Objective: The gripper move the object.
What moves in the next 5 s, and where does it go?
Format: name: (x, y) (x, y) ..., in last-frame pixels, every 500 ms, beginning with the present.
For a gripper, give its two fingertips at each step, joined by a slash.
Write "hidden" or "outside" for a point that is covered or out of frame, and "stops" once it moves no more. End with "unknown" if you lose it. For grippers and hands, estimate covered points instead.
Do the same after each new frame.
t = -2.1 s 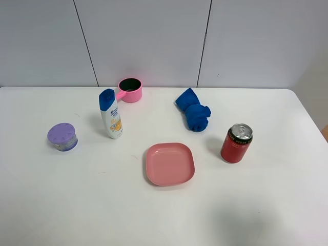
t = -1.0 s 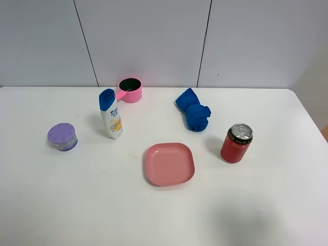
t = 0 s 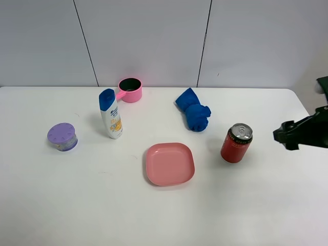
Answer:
red soda can: (236, 143) (236, 143) (236, 143) (236, 143) (236, 143) (236, 143) (236, 143) (236, 142) (228, 119) (195, 111) (170, 126)
black robot gripper: (276, 136)/(290, 148) (245, 143)/(258, 153) (243, 134)/(254, 142) (239, 125)/(251, 125) (235, 131)/(252, 129) (230, 137)/(253, 133) (228, 141)/(254, 136) (227, 142)/(252, 137) (218, 118)/(245, 113) (185, 112)/(210, 103) (160, 130)/(183, 117)

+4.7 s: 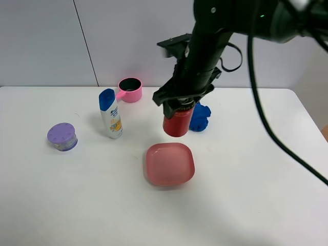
red soda can: (179, 115) (165, 133) (166, 138) (166, 143) (167, 147) (167, 150) stops
black robot gripper: (168, 117)/(192, 106) (155, 137)/(177, 124) (155, 142)/(178, 129) (157, 149)/(179, 135) (156, 154)/(180, 138) (154, 159)/(181, 141) (152, 153)/(181, 134) (150, 131)/(179, 112) outside outside outside

